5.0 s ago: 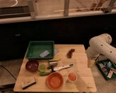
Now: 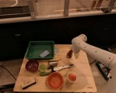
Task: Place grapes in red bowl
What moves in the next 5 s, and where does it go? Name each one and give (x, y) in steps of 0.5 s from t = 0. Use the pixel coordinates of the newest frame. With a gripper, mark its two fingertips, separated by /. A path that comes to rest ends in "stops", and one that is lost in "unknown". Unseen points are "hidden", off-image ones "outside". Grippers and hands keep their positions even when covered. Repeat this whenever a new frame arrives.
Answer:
bunch of dark grapes: (71, 53) (70, 53) (70, 52) (70, 52) (70, 51) (70, 51) (70, 50) (70, 50) (69, 49) (69, 49) (69, 48)
robot's right gripper: (76, 58)/(70, 49) (76, 59)/(70, 50) (75, 60)/(69, 51) (74, 61)/(68, 52) (73, 60)/(68, 53) (72, 60)/(68, 54) (71, 58)/(69, 55) (72, 55)/(71, 54) (72, 54)/(71, 53) (71, 52)/(71, 51) (69, 51)/(68, 50)

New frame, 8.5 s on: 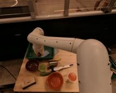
bunch of dark grapes: (39, 53) (38, 54) (37, 60) (43, 65) (48, 67) (52, 70) (55, 74) (57, 75) (56, 78) (56, 83) (56, 83)
robot's right gripper: (40, 55)/(39, 55) (39, 56)/(38, 56) (37, 60)/(36, 60) (41, 66)/(40, 66) (47, 68)/(46, 68) (51, 73)/(50, 72) (54, 76)/(53, 76) (58, 79)/(53, 78) (63, 79)/(49, 77) (63, 79)/(48, 76) (62, 78)/(48, 75)

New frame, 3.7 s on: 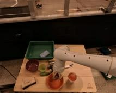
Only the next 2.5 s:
bunch of dark grapes: (57, 75) (56, 80) (56, 83) stops
robot's right gripper: (60, 79)/(52, 77) (63, 79)/(48, 76) (63, 79)/(48, 76) (62, 78)/(48, 75) stops

